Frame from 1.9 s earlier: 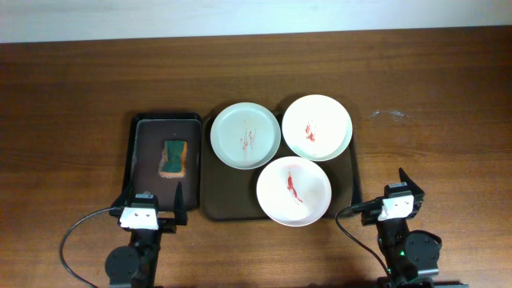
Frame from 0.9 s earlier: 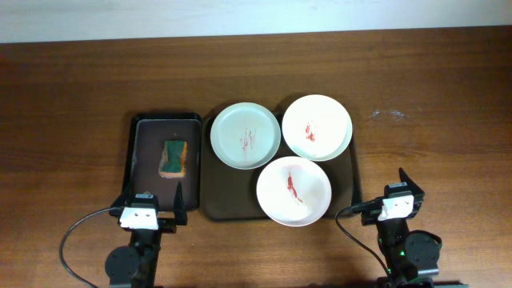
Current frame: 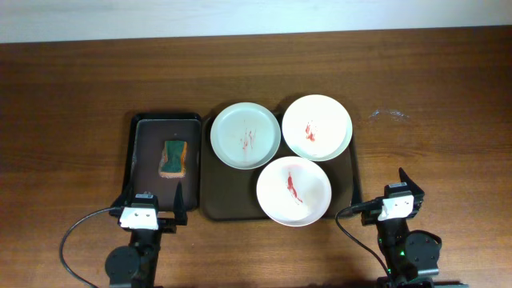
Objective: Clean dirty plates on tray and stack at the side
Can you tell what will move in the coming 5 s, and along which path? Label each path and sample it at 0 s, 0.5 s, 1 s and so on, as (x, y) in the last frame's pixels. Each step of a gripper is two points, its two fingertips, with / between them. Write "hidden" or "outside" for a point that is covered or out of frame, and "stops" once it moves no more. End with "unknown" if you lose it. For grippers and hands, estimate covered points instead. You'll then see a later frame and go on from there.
green and orange sponge: (174, 158) (174, 158) (174, 158) (174, 158) (174, 158) (174, 158) (176, 164) (179, 169) (181, 173) stops
robot's left gripper: (135, 181)/(179, 184) (136, 181)/(179, 184) (135, 185)/(179, 187) (138, 169)/(180, 170) (141, 139)/(178, 141) (166, 158)/(183, 158) (176, 161)/(176, 161) (177, 158)/(177, 158) (180, 174)/(180, 174) stops
robot's right gripper: (355, 177)/(399, 170) (355, 177)/(399, 170) (356, 181)/(397, 178) (342, 171)/(379, 169) (326, 173)/(358, 173) (326, 173)/(358, 173) (325, 176)/(358, 176) (327, 185)/(348, 187) (328, 194)/(333, 195) (323, 195)/(323, 195) (323, 195)/(323, 195)

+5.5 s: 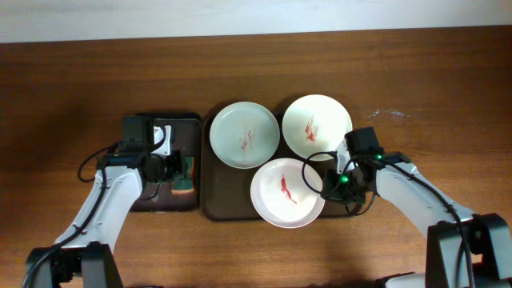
green and orange sponge: (183, 175) (183, 175) (183, 175) (182, 166) (176, 142) (171, 130) (176, 149) (185, 154) (272, 167) (297, 188) (279, 174)
robot's left gripper: (178, 169)/(187, 167) (173, 173)/(183, 171) (178, 173)/(189, 172) (183, 176)/(183, 176) (175, 145)/(175, 145) (168, 135)/(168, 135) (173, 153)/(173, 153) (180, 177)/(180, 177) (275, 162)/(275, 162) (305, 193)/(305, 193) (277, 176)/(277, 176)

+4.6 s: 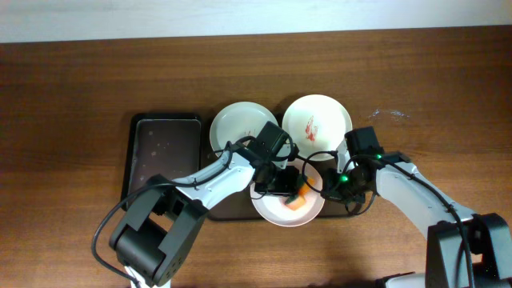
green and orange sponge: (298, 193) (273, 172) (224, 163) (179, 162) (182, 164) (183, 167) stops
pinkish white plate: (288, 192) (287, 187) (287, 187) (287, 187) (287, 187) (287, 187) (290, 187) (293, 188) (292, 183) (295, 165) (298, 146)
robot's left gripper: (296, 193)/(296, 193) (272, 180)/(272, 180) (209, 158)/(209, 158) (177, 169)/(190, 169) (181, 159)/(187, 159) (184, 174)/(184, 174) (172, 164)/(199, 162) stops
robot's right gripper: (323, 195)/(323, 195) (323, 194)/(323, 194) (321, 190)/(324, 191) (321, 190)/(324, 191) (322, 191)/(324, 192) (322, 192)/(325, 193) (326, 189)/(326, 189) (325, 186)/(334, 188) (326, 188)/(326, 188) (346, 152)/(346, 152) (333, 142)/(333, 142)

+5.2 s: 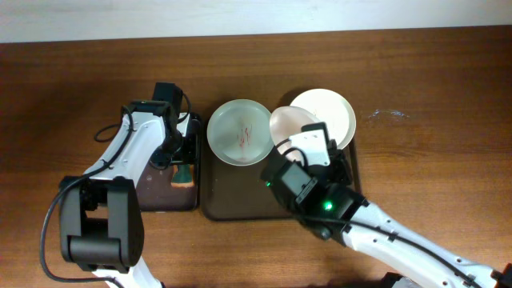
green and orange sponge: (182, 169) (183, 169) (185, 169) (186, 170) (186, 170) (186, 170) (186, 170) (186, 170) (186, 170) (183, 140) (173, 117)
pinkish white plate: (299, 138) (364, 137) (398, 139) (399, 143) (397, 148) stops
pale blue plate: (242, 133) (242, 133) (242, 133) (242, 133) (242, 133) (242, 133) (244, 141) (250, 163) (251, 168) stops
robot's left gripper: (176, 163)/(198, 162) (180, 169)/(196, 168) (188, 169)/(188, 169) (188, 169)/(188, 169) (188, 169)/(188, 169) (188, 169)/(188, 169) (188, 169)/(188, 169) (188, 169)/(188, 169) (188, 169)/(188, 169) (182, 140)/(182, 140) (168, 117)/(168, 117)
robot's right gripper: (334, 142)/(334, 142) (407, 145)/(408, 145) (416, 163)/(416, 163) (418, 164)/(427, 175) (300, 131)/(312, 130) (274, 113)/(288, 109) (273, 129)/(273, 129) (283, 167)/(290, 166) (283, 163)/(283, 163) stops

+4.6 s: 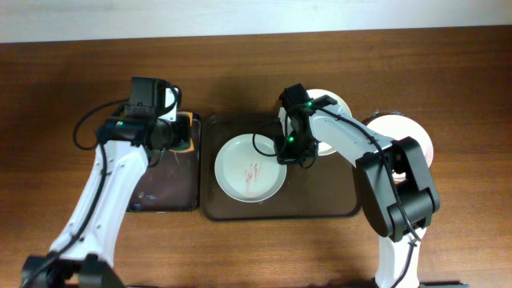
green and orange sponge: (182, 133) (170, 113) (183, 130) (196, 148) (249, 151) (246, 157) (244, 161) (250, 156) (256, 152) (233, 156) (194, 151)
pale blue plate: (250, 168) (250, 168) (250, 168) (250, 168) (250, 168) (250, 169) (250, 169) (250, 167) (250, 165) (250, 167) (266, 150)
robot's left gripper: (180, 133)/(180, 133) (166, 117)/(166, 117) (171, 120)/(171, 120) (184, 158)/(184, 158) (250, 151)/(250, 151) (253, 172)/(253, 172) (251, 181)/(251, 181) (250, 153)/(250, 153) (255, 148)/(255, 148) (232, 156)/(232, 156) (198, 146)/(198, 146)
robot's right gripper: (283, 163)/(283, 163) (283, 163)/(283, 163) (283, 163)/(283, 163) (283, 163)/(283, 163) (283, 163)/(283, 163) (283, 163)/(283, 163) (283, 165)/(283, 165) (283, 164)/(283, 164) (283, 164)/(283, 164) (283, 165)/(283, 165) (297, 149)/(297, 149)

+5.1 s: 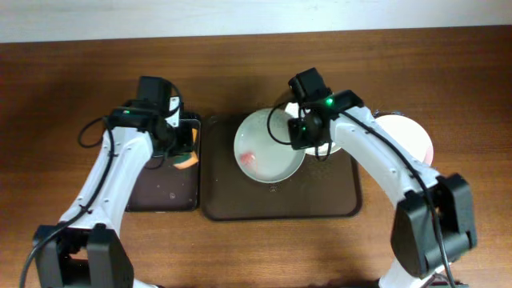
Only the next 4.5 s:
green and orange sponge: (186, 150) (176, 164) (176, 164) (176, 164) (176, 164) (176, 164) (176, 163) (177, 160) (178, 162) (176, 168)
pale blue plate: (270, 146) (255, 134) (270, 123) (340, 113) (388, 137) (397, 145) stops
cream white plate: (318, 122) (318, 122) (318, 122) (318, 122) (318, 122) (318, 122) (314, 126) (294, 146) (283, 156) (280, 157)
robot's left gripper: (184, 147)/(184, 147) (175, 160)/(175, 160) (175, 160)/(175, 160) (175, 160)/(175, 160) (175, 160)/(175, 160) (175, 160)/(175, 160) (175, 160)/(175, 160) (176, 159)/(176, 159) (176, 163)/(179, 163) (173, 161)/(173, 161)
robot's right gripper: (304, 138)/(304, 138) (284, 123)/(284, 123) (285, 121)/(285, 121) (373, 122)/(373, 123) (421, 161)/(424, 164) (369, 121)/(385, 128) (343, 111)/(354, 110) (340, 135)/(340, 135) (313, 155)/(313, 155) (313, 156)/(314, 156)

